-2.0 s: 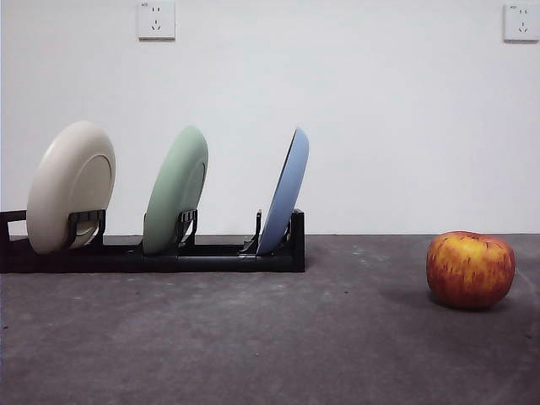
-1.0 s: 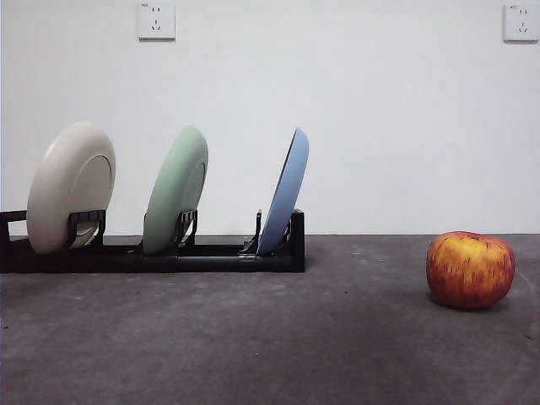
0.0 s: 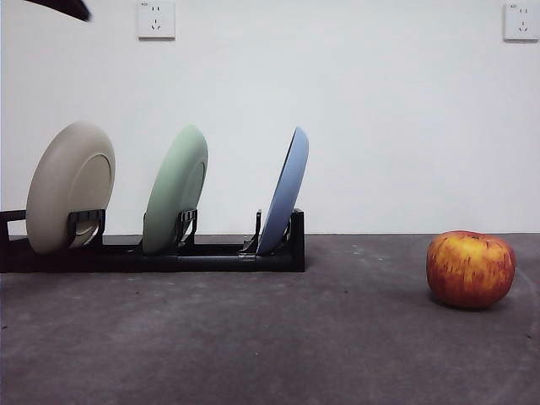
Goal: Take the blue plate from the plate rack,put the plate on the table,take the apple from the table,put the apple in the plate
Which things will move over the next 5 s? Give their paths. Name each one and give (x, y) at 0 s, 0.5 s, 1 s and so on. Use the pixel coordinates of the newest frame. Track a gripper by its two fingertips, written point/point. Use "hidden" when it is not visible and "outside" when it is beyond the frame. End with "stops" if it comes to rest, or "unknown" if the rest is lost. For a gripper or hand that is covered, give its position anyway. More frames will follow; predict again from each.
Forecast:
blue plate: (283, 192) (283, 192) (283, 192) (283, 192) (283, 192) (283, 191) (281, 191) (279, 155) (265, 61) (206, 30) (198, 59)
left gripper: (88, 20)/(90, 18) (172, 40)/(175, 38) (257, 50)/(259, 48) (270, 113)/(291, 97) (273, 132)/(314, 109) (290, 149)/(311, 141) (296, 141)/(308, 143) (289, 99)/(301, 103) outside outside outside

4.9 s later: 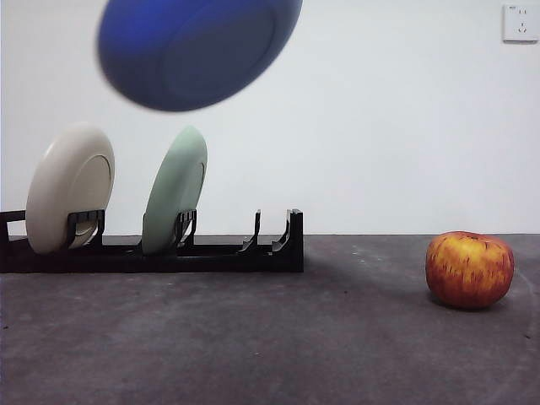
blue plate: (201, 30) (182, 263) (210, 303) (219, 313) stops
red and yellow apple: (470, 269) (470, 269) (470, 269) (470, 269) (470, 269) (411, 193) (294, 172) (246, 236) (234, 258) (233, 268) (233, 275)
left gripper: outside (223, 254)/(228, 268) (253, 319)/(262, 341) (234, 278)/(291, 320) (199, 57)/(241, 37) outside outside outside outside outside outside
right gripper: outside (528, 103)/(535, 106) (454, 188)/(490, 194) (414, 248)/(503, 253) (434, 271)/(512, 275) (375, 190)/(449, 197) (258, 167)/(332, 184) (207, 235)/(287, 237) (195, 260)/(276, 253) (194, 270)/(275, 265) (193, 278)/(275, 274)

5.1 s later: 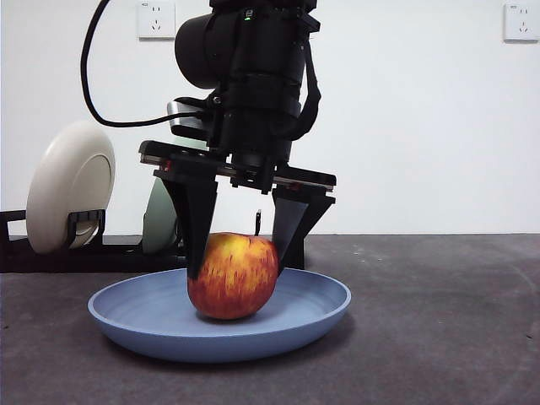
right gripper: (193, 279)/(275, 275) (178, 243)/(279, 248) outside outside outside outside outside outside outside outside outside

